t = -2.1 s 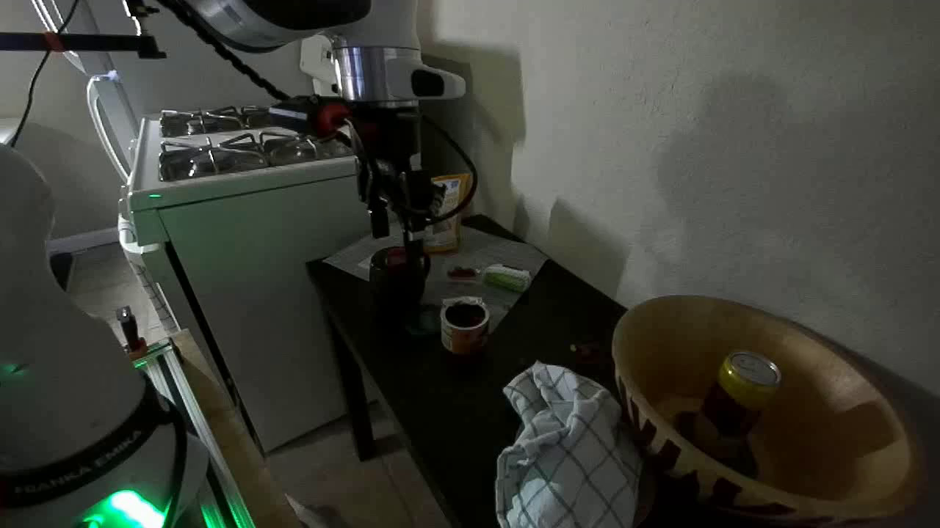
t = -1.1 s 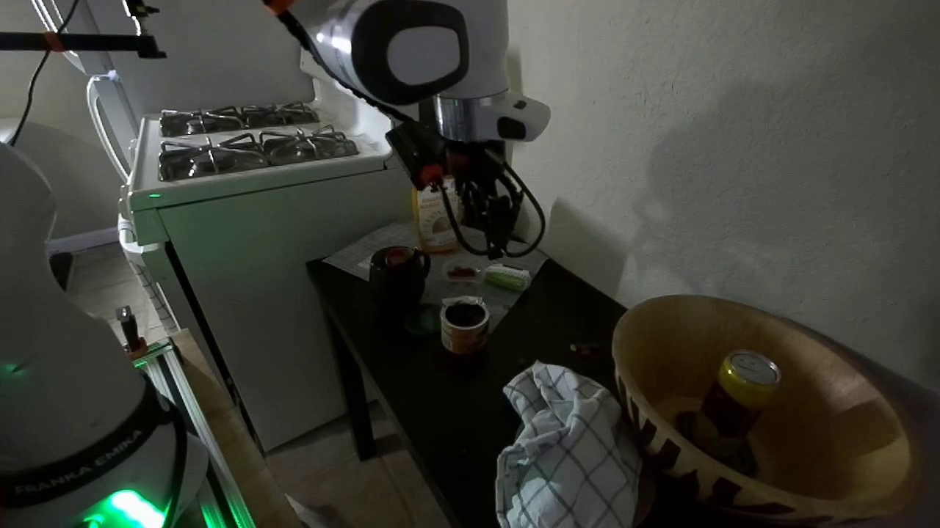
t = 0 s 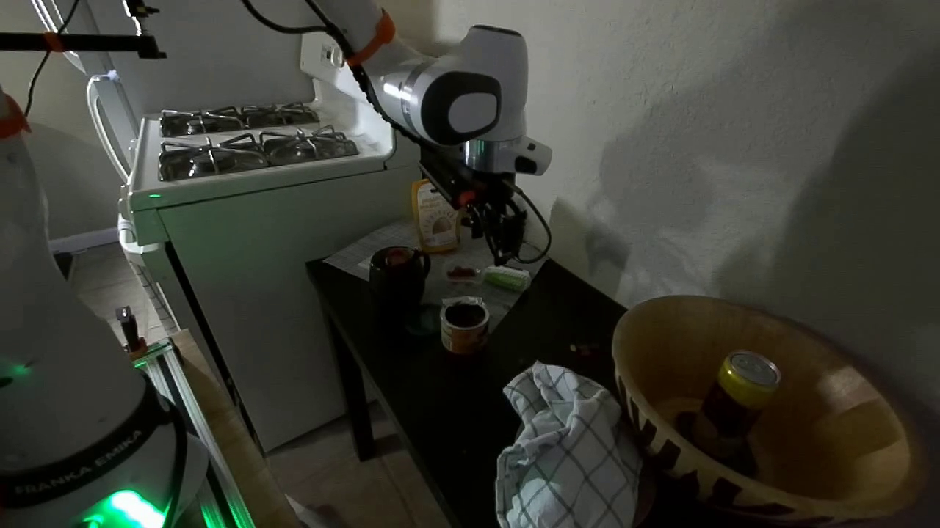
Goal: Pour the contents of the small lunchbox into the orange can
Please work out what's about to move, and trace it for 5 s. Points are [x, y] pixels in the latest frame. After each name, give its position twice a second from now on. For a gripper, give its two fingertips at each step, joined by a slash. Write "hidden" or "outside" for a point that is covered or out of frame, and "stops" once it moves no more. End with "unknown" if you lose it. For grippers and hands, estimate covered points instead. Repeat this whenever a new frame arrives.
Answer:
gripper: [501, 263]/[479, 239] [495, 287]/[475, 265] [505, 282]/[483, 262] [500, 285]/[481, 268] [502, 278]/[481, 261] [492, 274]/[474, 258] [487, 284]/[472, 269] [480, 287]/[475, 282] [484, 275]/[481, 272] [489, 253]/[485, 251] [496, 271]/[490, 270]

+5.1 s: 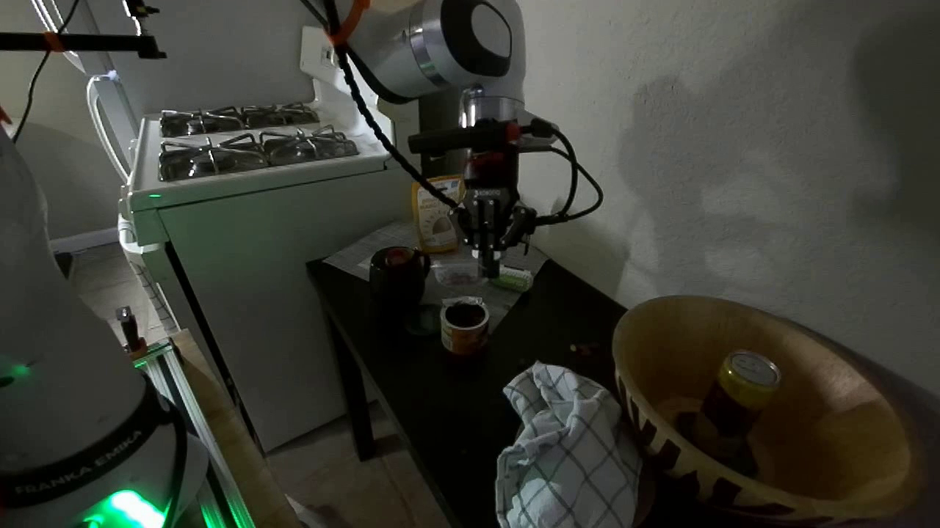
gripper: [495, 277]/[489, 277] [492, 285]/[486, 285] [503, 278]/[497, 279] [503, 274]/[496, 275] [506, 270]/[500, 273] [507, 271]/[501, 273] [506, 271]/[500, 274] [506, 265]/[500, 268] [502, 257]/[497, 261] [504, 256]/[499, 260] [505, 247]/[500, 251]

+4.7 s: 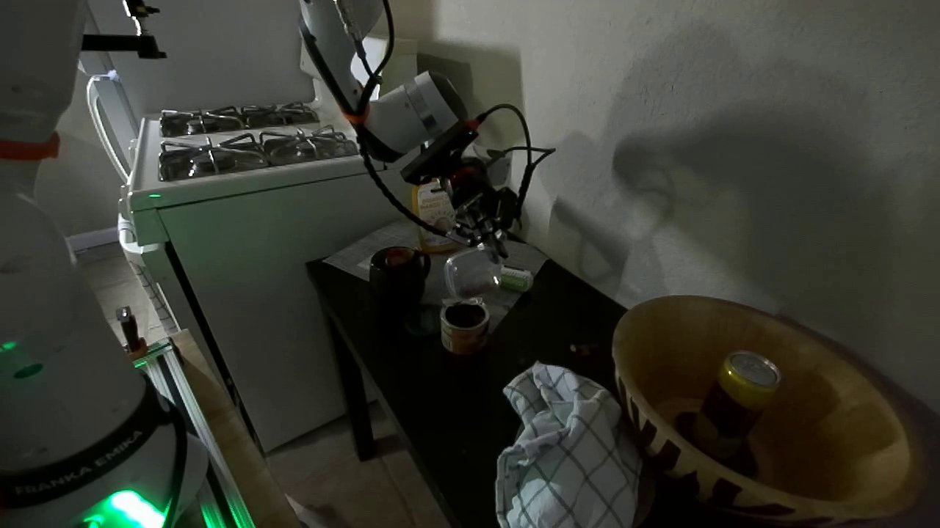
small clear plastic lunchbox: [473, 273] [474, 264] [474, 255] [474, 252] [475, 244] [475, 237] [474, 232] [475, 226] stops
reddish-brown snack pieces: [477, 282] [477, 278] [476, 274] [476, 273] [476, 267] [471, 285] [466, 314] stops
gripper: [505, 255]/[500, 259] [504, 242]/[499, 246] [504, 232]/[499, 236] [504, 227]/[499, 232] [506, 216]/[501, 221] [504, 209]/[499, 215] [506, 205]/[501, 210] [506, 198]/[501, 203] [505, 194]/[500, 199] [505, 193]/[500, 198] [524, 205]/[518, 209]

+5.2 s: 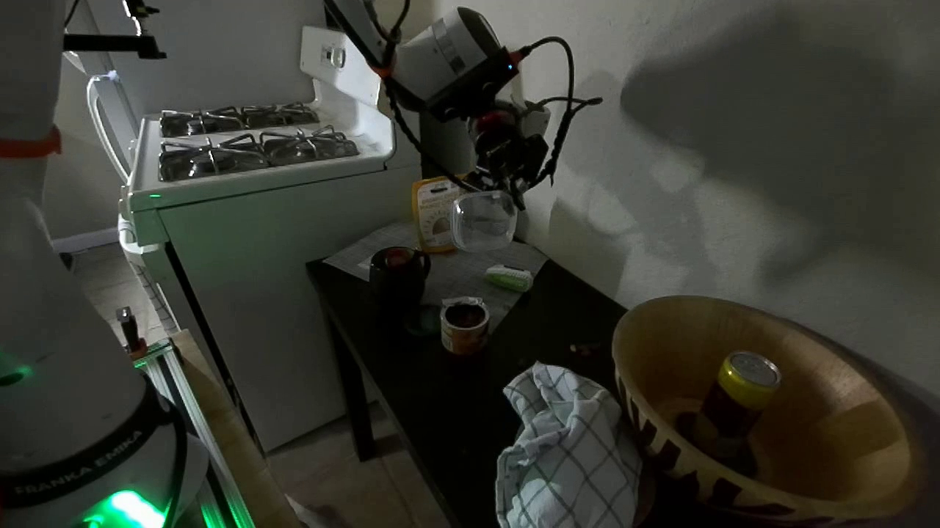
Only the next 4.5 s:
small clear plastic lunchbox: [483, 223] [476, 229] [495, 217] [503, 236] [516, 256] [535, 275] [554, 295] stops
gripper: [522, 205]/[515, 209] [513, 226]/[506, 227] [526, 209]/[521, 211] [532, 237]/[528, 237] [533, 278]/[530, 276] [556, 304]/[555, 301] [554, 308]/[553, 305] [555, 309]/[555, 306] [558, 307]/[558, 305] [554, 316]/[554, 313]

